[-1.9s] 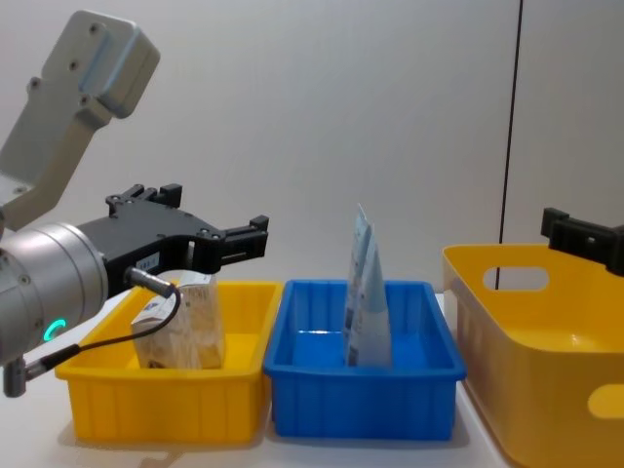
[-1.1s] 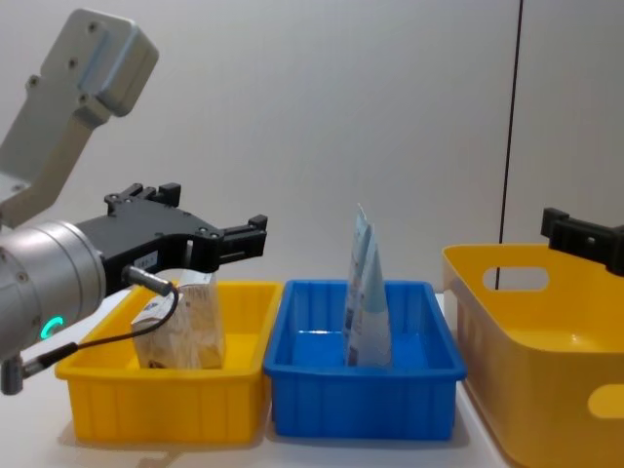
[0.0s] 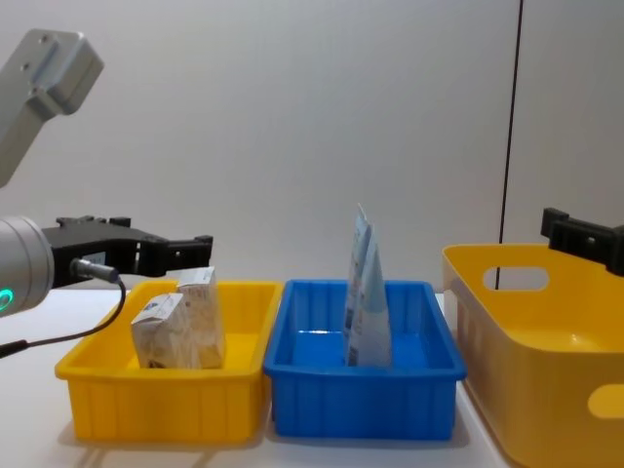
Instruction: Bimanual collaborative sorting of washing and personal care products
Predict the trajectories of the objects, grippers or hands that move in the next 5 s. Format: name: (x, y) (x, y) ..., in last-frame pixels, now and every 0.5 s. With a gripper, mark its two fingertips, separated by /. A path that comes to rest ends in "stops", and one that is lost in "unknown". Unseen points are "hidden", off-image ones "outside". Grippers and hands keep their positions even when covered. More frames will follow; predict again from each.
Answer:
white leaf-patterned box: (168, 348) (168, 348) (168, 348) (168, 348) (168, 348) (168, 348) (168, 348) (165, 348) (163, 342) (169, 320) (177, 290)
left gripper: (206, 248)/(122, 228) (197, 263)/(115, 251) (188, 278)/(108, 273) (184, 294)/(105, 292) (194, 310)/(117, 306) (201, 322)/(128, 315) (199, 326)/(134, 318) (189, 327)/(144, 322) (183, 323)/(151, 319) (187, 301)/(156, 297) (195, 269)/(163, 265)

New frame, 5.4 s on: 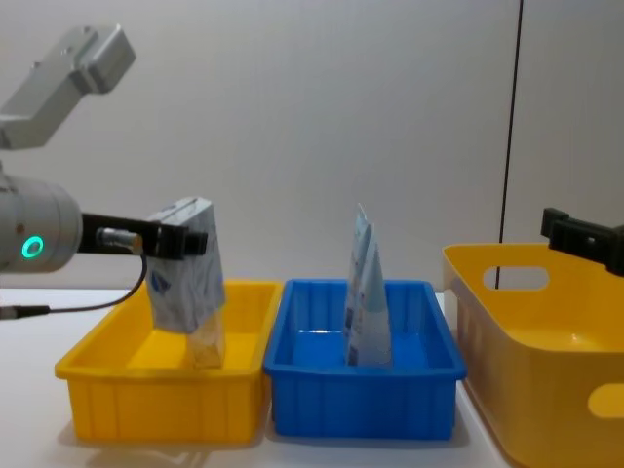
white leaf-patterned box: (184, 265) (226, 216) (267, 168) (323, 149) (386, 148) (452, 178) (468, 195) (465, 205) (435, 206) (405, 208) (386, 208)
left gripper: (202, 244)/(169, 240) (240, 195)/(209, 193) (279, 145)/(249, 145) (331, 126)/(305, 124) (392, 124)/(370, 118) (454, 154)/(433, 142) (470, 171)/(449, 156) (467, 182)/(448, 164) (436, 183)/(420, 164) (405, 184)/(392, 165) (385, 183)/(375, 164)
right gripper: (550, 222)/(622, 224) (550, 222)/(622, 224) (550, 222)/(622, 224) (550, 222)/(622, 224) (550, 222)/(622, 224) (550, 222)/(622, 224) (550, 222)/(622, 224) (549, 222)/(622, 224) (547, 220)/(622, 220) (545, 218)/(622, 217) (535, 209)/(612, 202)

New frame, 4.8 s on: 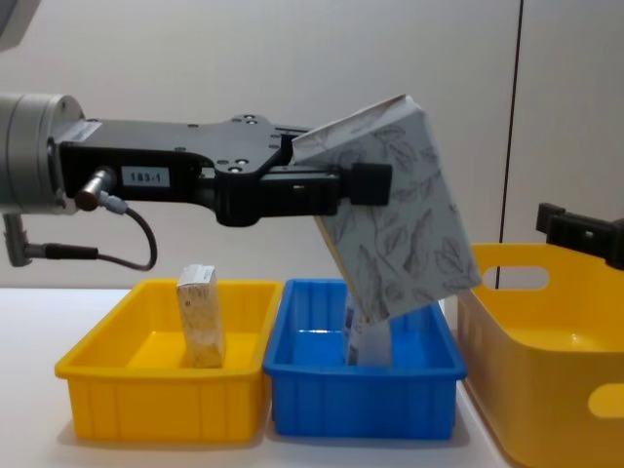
right gripper: (544, 217)/(622, 214) (521, 196)/(594, 184) (495, 178)/(550, 155) (512, 157)/(553, 132) (540, 134)/(567, 111) (580, 143)/(601, 122) (592, 159)/(599, 134) (558, 175)/(556, 145) (518, 208)/(508, 166) (470, 224)/(463, 177) (427, 238)/(425, 186)

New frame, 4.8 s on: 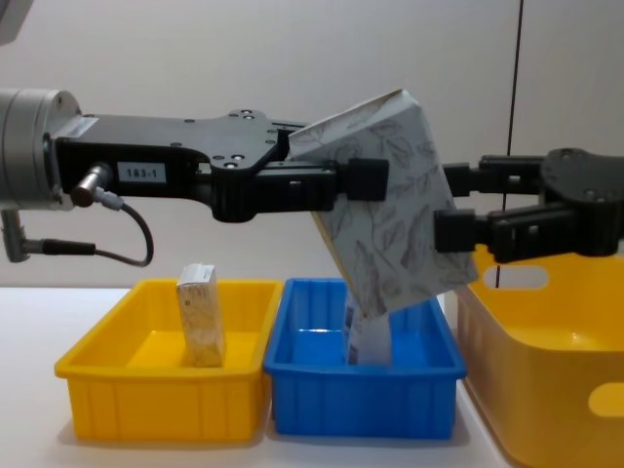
white leaf-patterned box: (383, 204) (383, 204) (383, 204) (382, 203) (378, 202) (400, 195) (429, 186) (472, 174) (539, 157) hidden hidden
left gripper: (383, 180)/(372, 160) (383, 180)/(372, 160) (383, 180)/(372, 160) (382, 180)/(372, 159) (387, 186)/(372, 151) (387, 190)/(371, 146) (386, 195)/(369, 142) stops
right gripper: (440, 231)/(437, 181) (410, 245)/(409, 193) (389, 247)/(395, 203) (382, 245)/(387, 216) (378, 244)/(383, 219) (399, 236)/(403, 211) (427, 226)/(429, 202) (469, 212)/(468, 189) (533, 191)/(526, 173) outside outside

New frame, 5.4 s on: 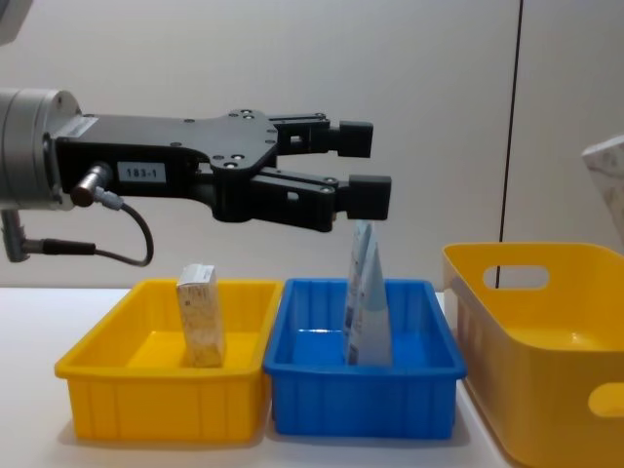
large yellow basket with handles: (569, 351) (572, 349) (575, 346) (580, 343) (586, 341) (587, 341) (588, 343) (588, 344) (590, 346) (591, 352) (592, 353)

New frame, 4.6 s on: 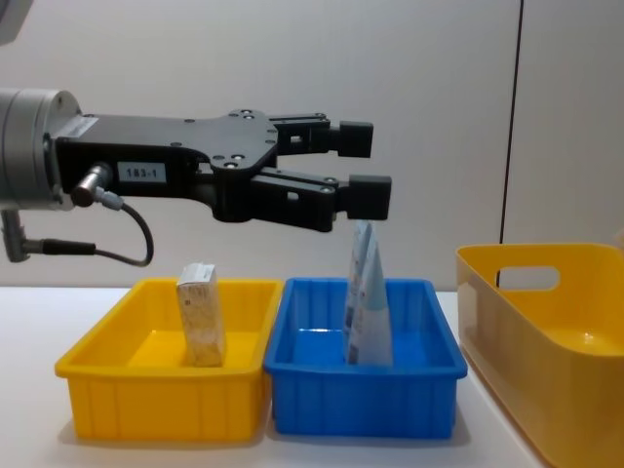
white leaf-patterned box: hidden (618, 270) (608, 254) (564, 307) (576, 310) stops
right gripper: outside (607, 290)/(622, 283) (598, 276)/(622, 271) (575, 292)/(622, 285) (565, 283)/(622, 279) (587, 289)/(622, 285) (608, 295)/(622, 290) (585, 332)/(622, 321) (538, 381)/(622, 358) (504, 395)/(611, 367) (493, 373)/(599, 346)

